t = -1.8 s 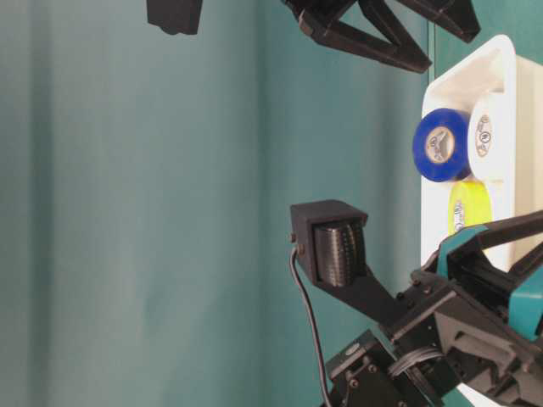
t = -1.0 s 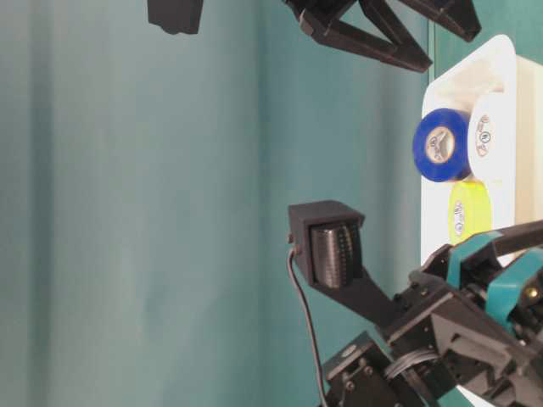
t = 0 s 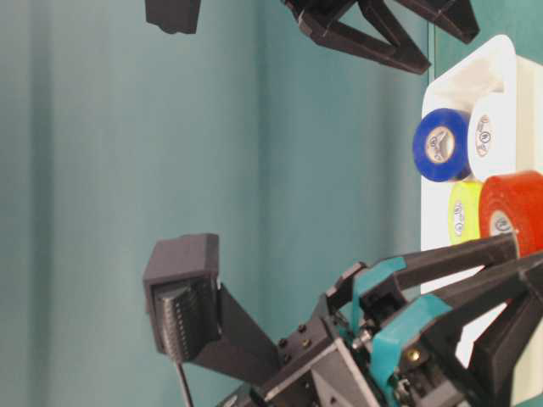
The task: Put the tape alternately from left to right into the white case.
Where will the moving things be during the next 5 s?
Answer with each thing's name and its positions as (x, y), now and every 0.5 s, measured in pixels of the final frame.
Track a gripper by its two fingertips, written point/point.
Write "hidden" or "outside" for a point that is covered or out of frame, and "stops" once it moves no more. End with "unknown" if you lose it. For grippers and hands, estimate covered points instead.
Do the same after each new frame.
red tape roll: (517, 219) (488, 280) (460, 341) (449, 348) (496, 328) stops
robot's left gripper: (522, 235)/outside (471, 297)/(488, 306) (453, 345)/(466, 349) (444, 340)/(456, 343) (436, 340)/(471, 348) (439, 342)/(472, 350) (442, 347)/(477, 360) (453, 363)/(498, 402) (466, 378)/outside stops
robot's right gripper: (464, 37)/(424, 64) (463, 37)/(423, 64) (462, 38)/(423, 64) (462, 37)/(423, 64) (463, 37)/(424, 63) (463, 37)/(424, 63) (464, 36)/(425, 63) (463, 37)/(424, 63) (466, 34)/(427, 61) (480, 20)/(437, 55) outside

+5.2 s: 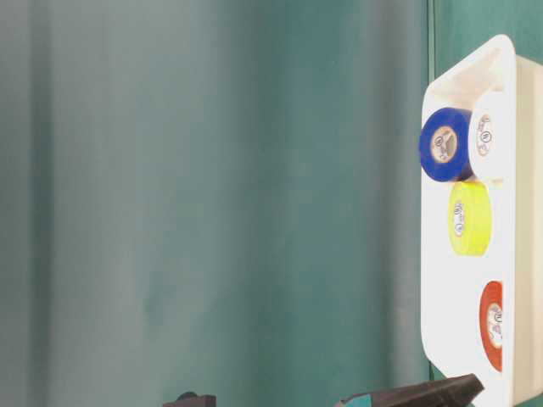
teal tape roll: hidden hidden hidden hidden hidden hidden hidden hidden (517, 75) (481, 149) (459, 182)
robot's right gripper: outside outside outside outside outside outside outside outside (502, 91)/(495, 95) (449, 165)/(445, 164) (428, 192)/(425, 190)

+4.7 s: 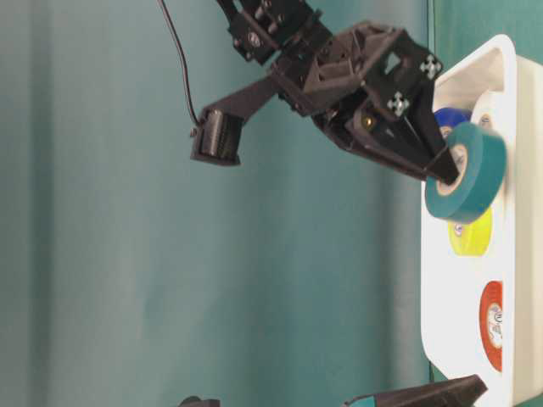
teal tape roll: (466, 172) (455, 189) (454, 198) (465, 204) (484, 230) (492, 241) stops
blue tape roll: (449, 144) (449, 144) (449, 144) (451, 144) (463, 143) (467, 142) stops
robot's left gripper: (470, 380)/outside (466, 375)/outside (466, 375)/outside (465, 375)/outside (466, 375)/outside (466, 375)/outside (466, 375)/outside (466, 375)/outside (484, 394)/outside outside outside
robot's right gripper: (442, 180)/(438, 179) (432, 193)/(428, 191) (434, 202)/(431, 200) (441, 207)/(425, 195) (448, 211)/(420, 191) (452, 191)/(421, 176) (475, 124)/(436, 128) (495, 60)/(450, 82) (482, 64)/(440, 88) stops

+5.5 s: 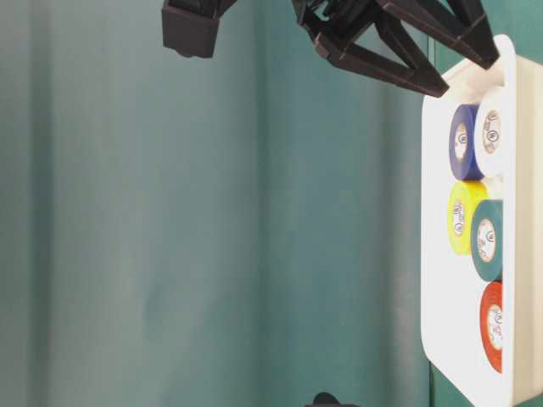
black tape roll: hidden hidden hidden (465, 377) (451, 343) (434, 301) (436, 298) (469, 308) stops
robot's left gripper: outside outside outside (451, 372)/(464, 382) (422, 321)/(430, 319) (416, 303)/(423, 298) (417, 300)/(424, 295) (406, 312)/(431, 292) (410, 310)/(440, 297) (423, 320)/(465, 332) (458, 335)/(515, 372)

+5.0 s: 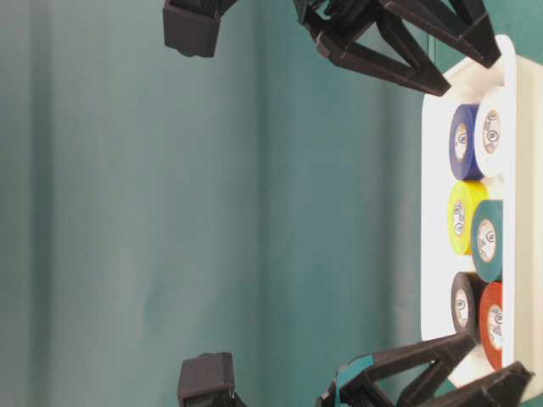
robot's left gripper: (457, 335)/(514, 371) (468, 345)/(531, 387) (455, 348)/(515, 391) (423, 385)/outside outside outside outside outside outside outside outside
robot's right gripper: (486, 61)/(444, 86) (499, 49)/(454, 76) (496, 50)/(453, 78) (480, 31)/(439, 63) (462, 7)/(424, 43) outside/(412, 16) outside outside outside outside outside

